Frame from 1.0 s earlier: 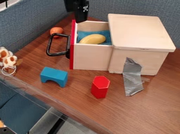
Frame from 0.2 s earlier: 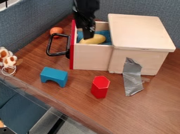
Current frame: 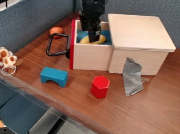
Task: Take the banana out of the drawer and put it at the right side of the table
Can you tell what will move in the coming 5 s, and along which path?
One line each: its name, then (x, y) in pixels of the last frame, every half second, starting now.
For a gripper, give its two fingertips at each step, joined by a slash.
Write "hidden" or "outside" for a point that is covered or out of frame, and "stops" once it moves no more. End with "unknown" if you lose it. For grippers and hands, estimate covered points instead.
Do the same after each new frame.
yellow toy banana: (93, 39) (93, 39) (93, 39) (93, 40) (93, 41) (95, 38) (96, 33) (94, 29) (91, 18) (89, 15) (88, 18)
black robot gripper: (94, 41)/(85, 30) (96, 42)/(85, 30) (96, 44)/(85, 33) (95, 49)/(85, 38) (94, 47)/(90, 41) (96, 44)/(92, 39) (97, 40)/(93, 34) (96, 36)/(91, 29) (92, 26)/(88, 19) (90, 24)/(86, 16) (90, 28)/(85, 20)

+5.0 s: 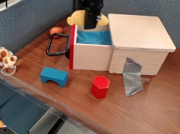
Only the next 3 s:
yellow toy banana: (88, 18) (99, 37) (111, 65) (112, 75) (114, 84) (126, 99) (133, 96)
red hexagonal block: (100, 87) (100, 87) (100, 87) (100, 88) (99, 90) stops
black robot gripper: (90, 28)/(85, 20) (101, 46)/(96, 37) (112, 74)/(107, 64) (112, 84)/(109, 74) (112, 92)/(109, 82) (112, 97)/(109, 89) (112, 96)/(110, 88)

